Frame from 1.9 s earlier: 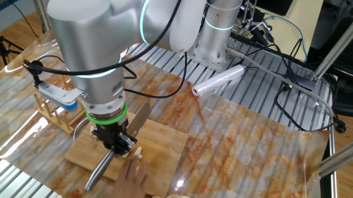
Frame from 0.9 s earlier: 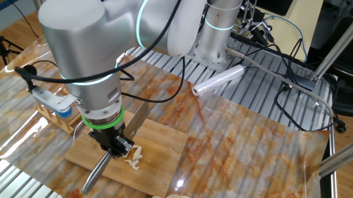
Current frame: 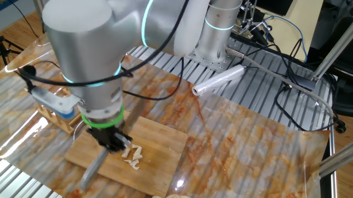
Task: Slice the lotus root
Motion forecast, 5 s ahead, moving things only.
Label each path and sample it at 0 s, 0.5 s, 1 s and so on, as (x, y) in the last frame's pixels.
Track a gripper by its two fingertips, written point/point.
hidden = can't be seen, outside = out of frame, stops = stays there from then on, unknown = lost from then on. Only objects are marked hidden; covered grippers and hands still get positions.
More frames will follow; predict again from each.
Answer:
steel cleaver: (117, 139) (97, 119) (94, 111) (89, 102) (87, 96) (87, 95) (87, 96) (87, 97) (89, 95) (89, 96) (82, 84)
gripper: (110, 148)/(110, 148) (94, 132)/(94, 131) (87, 116)/(87, 116) (83, 108)/(83, 108) (83, 107)/(83, 107) (82, 107)/(82, 107) (82, 108)/(82, 108) (82, 108)/(82, 108) (83, 107)/(82, 107) (82, 108)/(82, 108) (75, 94)/(75, 94)

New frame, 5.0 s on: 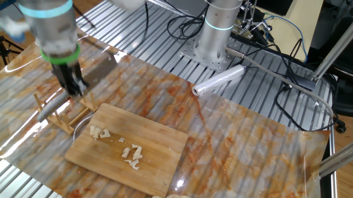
steel cleaver: (82, 84) (77, 81) (75, 82) (75, 80) (76, 81) (73, 83) (74, 81) (67, 84) (59, 97) (60, 101) (59, 106)
gripper: (76, 96)/(76, 96) (71, 94)/(70, 94) (68, 96)/(68, 95) (70, 94)/(70, 94) (70, 95)/(70, 95) (68, 96)/(68, 96) (69, 95)/(69, 95) (64, 97)/(63, 97) (54, 110)/(54, 110) (54, 115)/(54, 114) (54, 119)/(54, 119)

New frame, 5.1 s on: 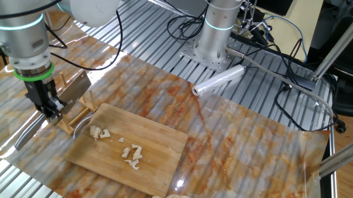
steel cleaver: (58, 107) (58, 110) (60, 115) (61, 116) stops
gripper: (53, 121)/(53, 121) (53, 124)/(53, 124) (53, 128)/(53, 128) (58, 128)/(58, 128) (57, 129)/(56, 129) (59, 129)/(57, 128) (58, 128)/(53, 125) (57, 120)/(52, 117) (62, 112)/(57, 109) (87, 109)/(82, 107) (99, 116)/(94, 114)

